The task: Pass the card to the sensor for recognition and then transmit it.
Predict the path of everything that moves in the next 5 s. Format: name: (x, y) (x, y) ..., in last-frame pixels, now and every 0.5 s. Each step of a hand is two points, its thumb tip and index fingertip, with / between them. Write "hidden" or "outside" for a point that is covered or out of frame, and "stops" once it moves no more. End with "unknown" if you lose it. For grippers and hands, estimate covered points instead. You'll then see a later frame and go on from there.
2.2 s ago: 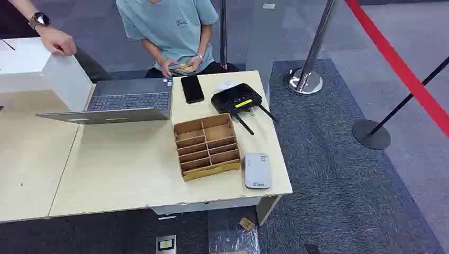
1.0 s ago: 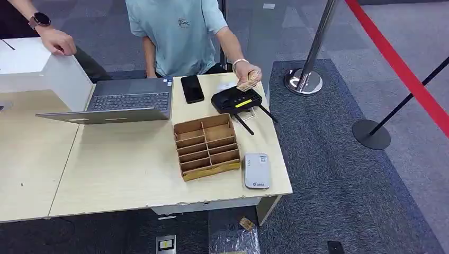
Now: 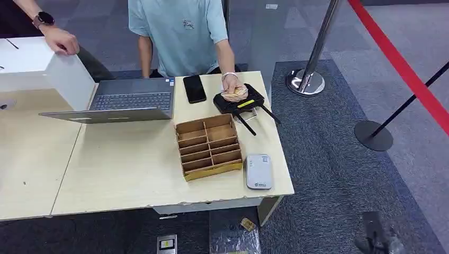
yellow card: (234, 96) (239, 91) (254, 74) (266, 63) (266, 74) (265, 86) (262, 98) (257, 109) (256, 112) (255, 116) (253, 119)
stack of yellow cards: (236, 94) (241, 89) (257, 72) (268, 61) (263, 69) (258, 78) (255, 91) (246, 104) (245, 106) (245, 109) (245, 112)
robot hand: (358, 243)/(390, 232) (417, 218)/(446, 223) outside outside outside (293, 128)/(303, 62) (268, 107)/(274, 72) (259, 116)/(257, 103) (258, 118)/(255, 105) (258, 122)/(255, 110) (256, 124)/(254, 114)
human hand with bracelet on the right: (231, 93)/(241, 95) (236, 88)/(246, 91) (252, 72)/(262, 76) (265, 60)/(274, 65) (260, 69)/(270, 72) (255, 77)/(267, 78) (254, 91)/(265, 90) (252, 104)/(257, 104) (251, 106)/(257, 106) (252, 110)/(257, 109) (251, 113)/(256, 112)

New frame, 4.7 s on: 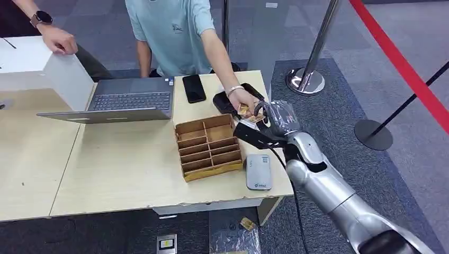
yellow card: (254, 118) (252, 120) (250, 121) (250, 123) (250, 123) (257, 123) (259, 138) (260, 157) (259, 164) (259, 164) (262, 160)
stack of yellow cards: (246, 111) (244, 113) (243, 116) (242, 116) (244, 96) (218, 62) hidden hidden hidden hidden (218, 67)
robot hand: (258, 124)/(255, 113) (255, 124)/(253, 115) (252, 125)/(250, 116) (251, 125)/(249, 118) (252, 126)/(249, 119) (259, 126)/(255, 119) (261, 142)/(258, 135) (262, 161)/(259, 154) (260, 169)/(257, 163) (260, 170)/(257, 164) (263, 164)/(260, 157)
human hand with bracelet on the right: (252, 112)/(257, 111) (251, 113)/(256, 113) (250, 115)/(254, 115) (249, 115)/(253, 115) (237, 96)/(250, 97) (213, 60)/(221, 64) (209, 60)/(215, 64) (211, 70)/(216, 73) (212, 74)/(216, 76) (212, 72)/(217, 75) (214, 66)/(221, 69)

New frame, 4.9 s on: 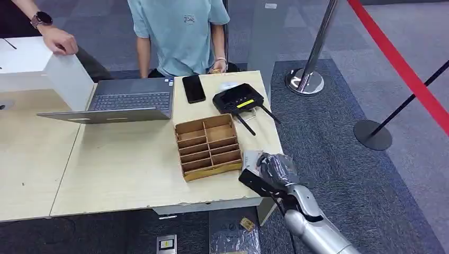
yellow card: (260, 165) (269, 138) (257, 95) (239, 91) (224, 86) (216, 66) (221, 89) hidden hidden hidden (220, 47)
stack of yellow cards: (215, 71) (227, 52) (259, 67) (242, 68) (230, 73) (222, 60) (223, 86) hidden hidden hidden (220, 47)
robot hand: (261, 170)/(258, 163) (269, 141)/(266, 133) (259, 99)/(255, 91) (240, 96)/(237, 89) (229, 96)/(228, 74) (220, 106)/(221, 66) (212, 116)/(214, 69) (211, 121)/(209, 75) (211, 126)/(208, 81) (211, 129)/(207, 89) (212, 130)/(207, 97)
human hand with bracelet on the right: (213, 69)/(220, 72) (217, 54)/(229, 55) (256, 64)/(267, 67) (238, 74)/(247, 70) (225, 78)/(233, 78) (222, 59)/(226, 66) (223, 83)/(229, 88) (231, 111)/(239, 115) (238, 119)/(247, 123) (234, 98)/(239, 103) (224, 57)/(223, 66)

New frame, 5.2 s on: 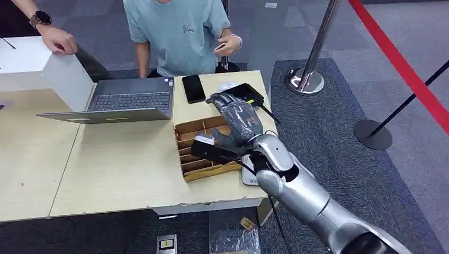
yellow card: (220, 47) (218, 62) (217, 71) (219, 70) (219, 71) (219, 71) (219, 71) (219, 71) (217, 69) hidden hidden
yellow card: hidden hidden hidden hidden hidden hidden hidden hidden (224, 151) (228, 148) (236, 129)
stack of yellow cards: (220, 47) (218, 62) (217, 71) (219, 70) (219, 71) (219, 71) (219, 71) (219, 71) (217, 69) hidden hidden
robot hand: (212, 131)/(207, 100) (215, 143)/(210, 116) (218, 154)/(214, 131) (221, 160)/(217, 139) (224, 162)/(219, 140) (227, 163)/(222, 141) (230, 162)/(226, 142) (231, 157)/(228, 145) (229, 155)/(229, 148) (232, 152)/(231, 144) (238, 132)/(236, 124)
human hand with bracelet on the right: (220, 41)/(216, 51) (216, 59)/(217, 65) (214, 69)/(219, 73) (214, 70)/(220, 72) (214, 70)/(220, 73) (214, 70)/(220, 73) (214, 70)/(220, 73) (214, 70)/(220, 72) (212, 69)/(217, 72) (219, 71)/(224, 74) (214, 57)/(216, 64)

